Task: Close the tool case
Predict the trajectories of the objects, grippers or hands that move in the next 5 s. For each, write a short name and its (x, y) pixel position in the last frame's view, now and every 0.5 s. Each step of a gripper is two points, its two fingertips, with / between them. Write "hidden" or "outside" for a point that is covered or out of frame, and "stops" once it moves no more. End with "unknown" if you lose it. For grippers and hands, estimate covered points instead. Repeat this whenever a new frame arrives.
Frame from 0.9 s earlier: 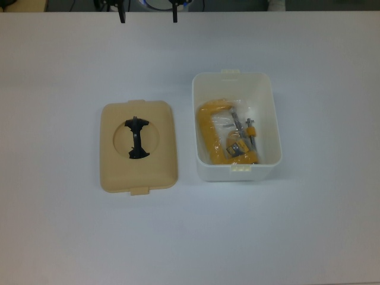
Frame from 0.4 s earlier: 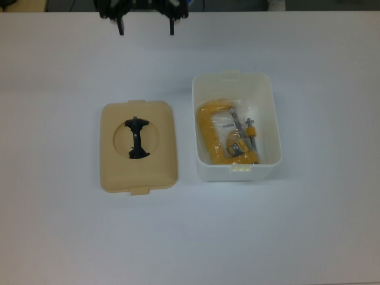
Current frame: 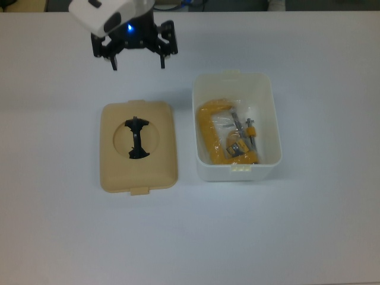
tan lid with black handle: (138, 146) (138, 146) (138, 146) (138, 146) (135, 147) (116, 144) (105, 118) (140, 105) (183, 99) (216, 102) (234, 112)
gripper: (116, 66)/(160, 65) (117, 100)/(158, 99) (113, 119)/(150, 118) (122, 128)/(142, 128) (130, 128)/(134, 128) (114, 122)/(118, 123) (98, 92)/(103, 93) (121, 73)/(126, 74) (180, 71)/(185, 71) (215, 76)/(219, 76) (232, 87)/(237, 87)

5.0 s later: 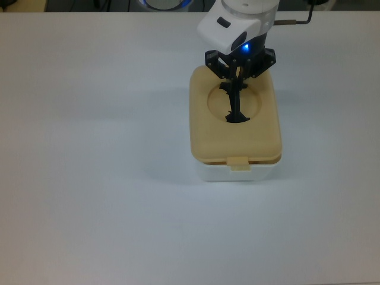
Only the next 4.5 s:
gripper: (233, 87)/(237, 87) (238, 87)/(243, 87) (237, 88)/(242, 88) (225, 89)/(248, 89) (199, 73)/(241, 75) (148, 25)/(193, 31) (118, 6)/(165, 13) (111, 6)/(157, 14) (106, 6)/(152, 14) (103, 5)/(149, 14)

